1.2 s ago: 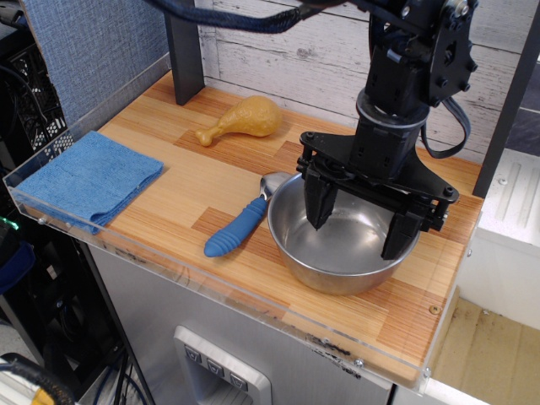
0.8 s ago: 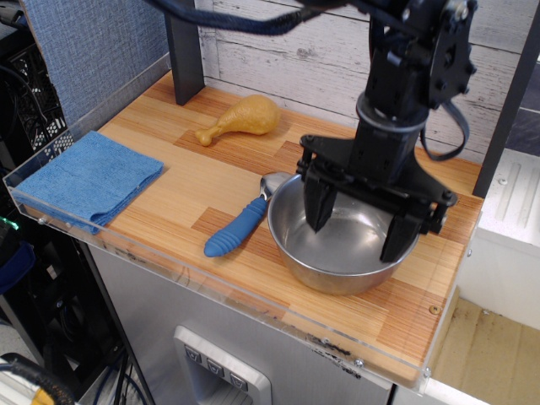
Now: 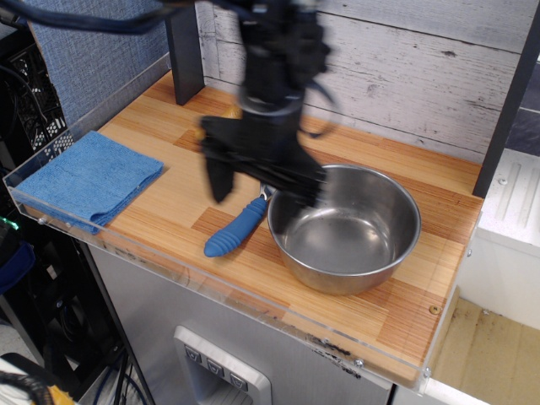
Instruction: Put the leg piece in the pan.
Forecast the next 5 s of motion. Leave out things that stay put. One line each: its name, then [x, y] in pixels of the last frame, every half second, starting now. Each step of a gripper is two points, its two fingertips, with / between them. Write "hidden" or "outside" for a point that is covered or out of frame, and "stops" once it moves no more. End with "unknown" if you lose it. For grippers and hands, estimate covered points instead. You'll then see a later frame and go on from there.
yellow toy chicken leg: [246, 117] [246, 116] [247, 107] [249, 98] [250, 97] [253, 97] [246, 112] [218, 138] [209, 149] [250, 134] [309, 155]
black robot gripper: [219, 200]/[279, 232] [169, 147]/[222, 168] [180, 132]/[228, 152] [192, 118]/[235, 136] [197, 118]/[232, 132] [204, 125]/[228, 136] [203, 152]/[219, 159] [177, 186]/[192, 192] [166, 201]/[183, 207] [202, 190]/[221, 199] [255, 209]/[275, 219]

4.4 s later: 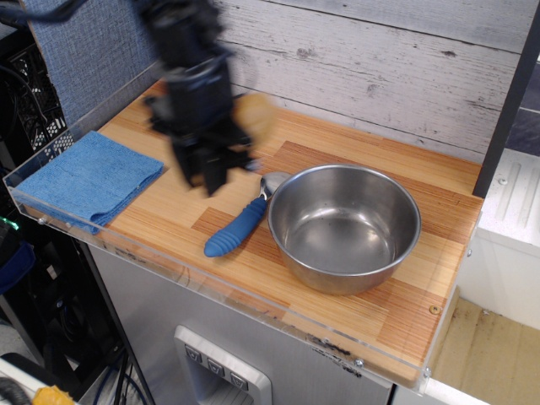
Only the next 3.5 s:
yellow toy chicken leg: [239, 130] [297, 151] [356, 171] [370, 198] [359, 230] [358, 260] stops
round steel pan: [343, 229] [343, 229] [343, 229] [345, 229] [345, 235] [341, 249] stops
black robot gripper: [192, 186]/[210, 195] [245, 205]/[265, 215] [298, 224]/[319, 236] [312, 248]/[335, 259] [300, 267]/[331, 282] [285, 261]/[336, 289] [253, 202]/[314, 240] [203, 167]/[265, 194]

